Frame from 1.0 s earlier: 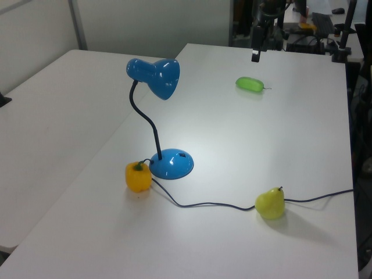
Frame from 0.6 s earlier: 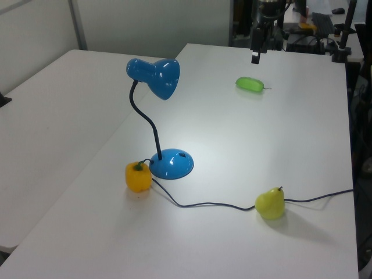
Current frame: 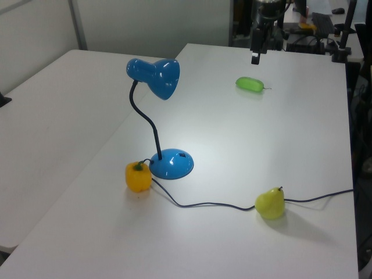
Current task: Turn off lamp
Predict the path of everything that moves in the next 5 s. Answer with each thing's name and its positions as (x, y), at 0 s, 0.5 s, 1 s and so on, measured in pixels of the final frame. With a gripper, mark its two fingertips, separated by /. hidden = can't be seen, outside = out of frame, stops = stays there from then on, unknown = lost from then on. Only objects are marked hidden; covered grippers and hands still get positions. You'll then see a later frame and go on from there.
gripper: (263, 54)/(255, 64) (262, 54)/(256, 64) (262, 60)/(259, 70) (260, 69)/(260, 71) (258, 80)/(258, 81) (243, 94)/(243, 94) (223, 110)/(223, 110) (206, 126)/(206, 126) (196, 139)/(196, 139) (192, 145)/(192, 145) (186, 149)/(186, 149)

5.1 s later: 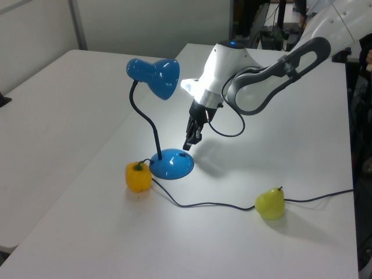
gripper: (186, 149)/(186, 149) (181, 150)/(181, 150) (180, 154)/(180, 154) (181, 154)/(181, 154) (181, 154)/(181, 154) (182, 154)/(182, 154) (186, 155)/(186, 155) (196, 156)/(196, 156) (233, 133)/(234, 140) (267, 77)/(262, 88) (270, 52)/(259, 59)

